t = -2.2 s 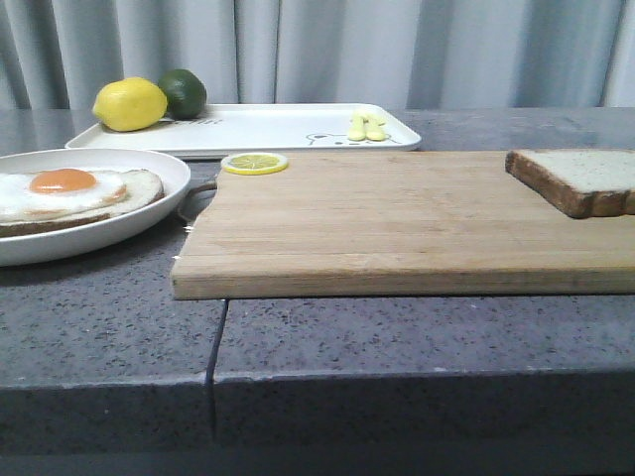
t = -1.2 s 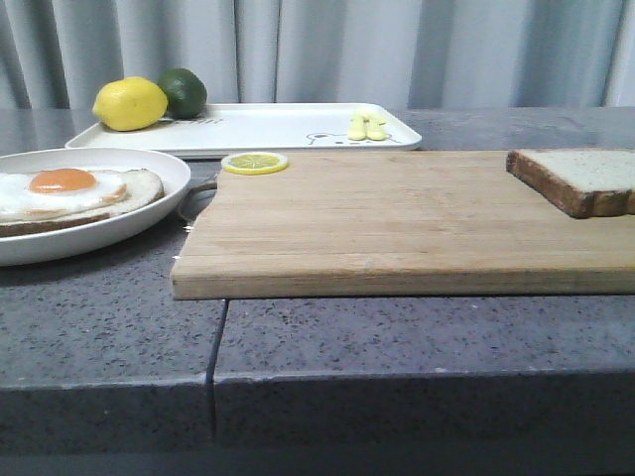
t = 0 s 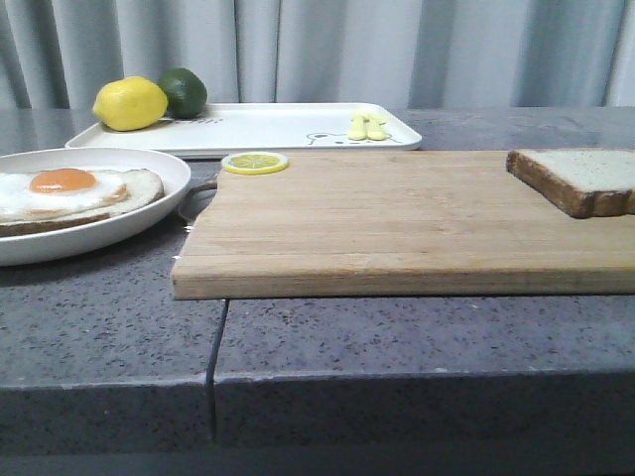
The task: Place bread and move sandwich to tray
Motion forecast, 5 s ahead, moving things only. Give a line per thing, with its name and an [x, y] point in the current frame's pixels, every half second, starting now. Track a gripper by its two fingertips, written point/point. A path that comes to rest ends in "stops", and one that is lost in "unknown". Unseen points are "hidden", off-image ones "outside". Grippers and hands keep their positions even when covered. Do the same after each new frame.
plain bread slice: [583, 181] [585, 164] [588, 126] [486, 59] [288, 22] [107, 55] [73, 102] [62, 146] [63, 169] [69, 176] [70, 176]
robot's right gripper: outside outside outside outside outside [177, 7]/[191, 24] [112, 103]/[127, 117] [121, 107]/[136, 121] [103, 124]/[145, 163] [148, 19]/[191, 62] outside

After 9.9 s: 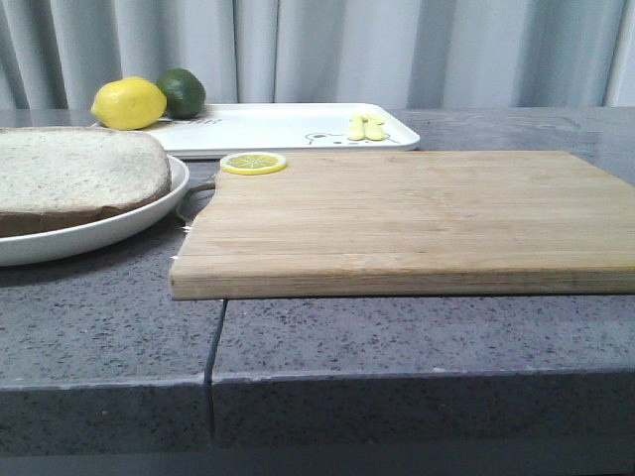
plain bread slice: [74, 179] [74, 179] [74, 176] [73, 165] [82, 139] [102, 19] [151, 13] [202, 41] [248, 71] [245, 95] [249, 100]
round white plate: [71, 207] [71, 207] [71, 204] [70, 193] [77, 168] [94, 49] [132, 40] [186, 66] [236, 94] [233, 118] [237, 122]
robot's left gripper: outside outside outside outside outside outside [52, 31]/[54, 29] [148, 62]/[149, 61] [167, 95]/[168, 94] [165, 115]/[166, 114] [172, 125]/[174, 124]

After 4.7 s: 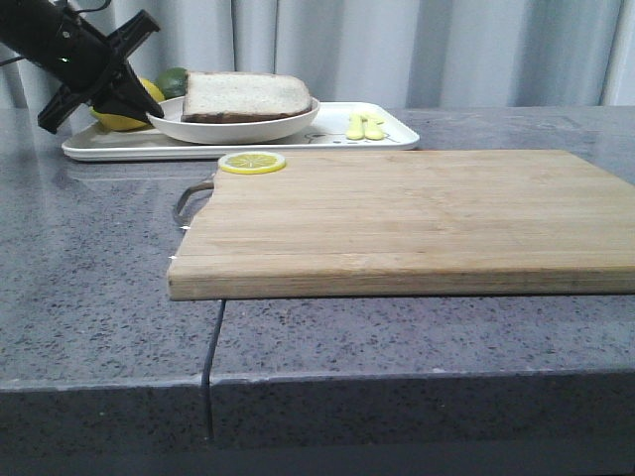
plain bread slice: [245, 97] [251, 102] stops
robot's left gripper: [167, 117]/[169, 116] [175, 126]/[176, 125] [175, 127]/[181, 119] [147, 106]/[163, 87] outside outside outside outside outside outside outside

